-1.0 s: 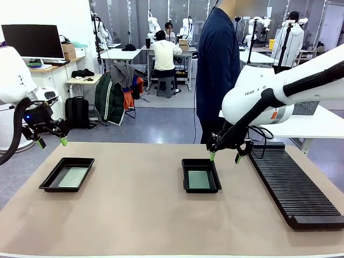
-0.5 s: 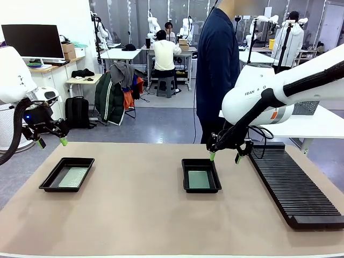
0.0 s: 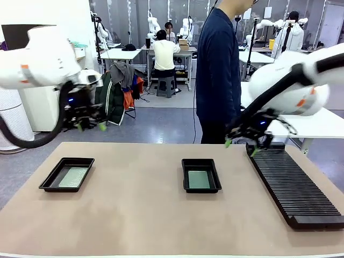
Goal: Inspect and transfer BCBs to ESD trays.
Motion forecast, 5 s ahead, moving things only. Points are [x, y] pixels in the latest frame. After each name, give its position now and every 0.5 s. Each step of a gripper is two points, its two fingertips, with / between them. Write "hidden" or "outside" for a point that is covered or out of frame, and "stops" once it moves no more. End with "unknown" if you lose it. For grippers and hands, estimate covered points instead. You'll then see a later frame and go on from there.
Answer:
robot's left gripper: [104, 131]/[85, 131] [152, 137]/[131, 136] [188, 157]/[167, 155] [199, 169]/[179, 168] [195, 174]/[176, 172] [194, 175]/[176, 173] [192, 175]/[177, 174] [190, 176]/[180, 175] [187, 176]/[183, 176] [187, 176]/[185, 176] [188, 175]/[187, 175]
robot's right gripper: [250, 154]/[227, 146] [297, 144]/[276, 129] [310, 145]/[292, 128] stops

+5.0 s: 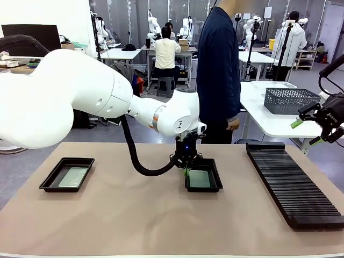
black tray with green circuit board: [202, 175] [198, 170] [174, 166] [139, 163] [117, 166] [113, 172] [112, 176] stops
robot's left gripper: [188, 175]/[187, 175] [185, 169]/[185, 169] [166, 165]/[166, 165] [127, 162]/[127, 163] [103, 165]/[103, 165] [101, 170]/[100, 170] [100, 174]/[99, 174] [104, 174]/[95, 175] [108, 170]/[91, 174] [109, 159]/[88, 161] [104, 146]/[81, 145]

